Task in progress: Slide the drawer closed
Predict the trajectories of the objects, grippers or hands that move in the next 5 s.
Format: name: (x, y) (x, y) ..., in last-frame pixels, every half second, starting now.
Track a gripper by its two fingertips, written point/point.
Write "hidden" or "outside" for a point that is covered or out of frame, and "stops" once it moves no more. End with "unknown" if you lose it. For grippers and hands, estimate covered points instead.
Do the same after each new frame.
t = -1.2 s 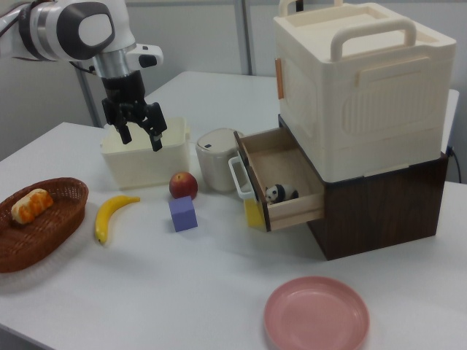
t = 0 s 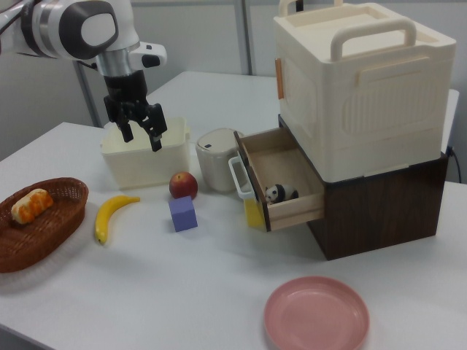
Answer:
wooden drawer with white handle: (285, 177) (285, 177) (285, 177) (285, 177) (285, 177) (285, 177) (286, 177) (287, 177) (299, 174) (314, 171) (322, 169)
toy panda: (282, 194) (282, 194) (282, 194) (282, 194) (282, 194) (282, 194) (283, 194) (284, 193) (296, 190) (311, 187) hidden
gripper: (158, 150)/(132, 142) (146, 152)/(145, 152) (152, 159)/(152, 159) (210, 175)/(210, 175) (221, 180)/(220, 180) (226, 193)/(226, 193) (230, 190)/(230, 190) (234, 189)/(234, 189) (245, 189)/(244, 189) (260, 189)/(260, 189) (275, 188)/(274, 188)

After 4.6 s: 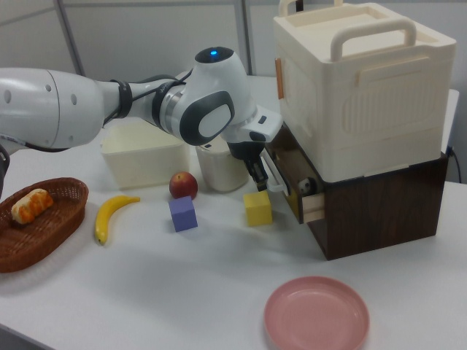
wooden drawer with white handle: (317, 170) (324, 168) (331, 167) (338, 165) (342, 164) stops
gripper: (264, 189)/(264, 189) (277, 189)/(277, 189) (286, 192)/(286, 192) (291, 194)/(291, 194) (297, 195)/(297, 195) (300, 196)/(300, 196) (285, 188)/(285, 188) (233, 167)/(233, 166) (168, 138)/(168, 138) (150, 137)/(124, 130) (157, 136)/(127, 129)

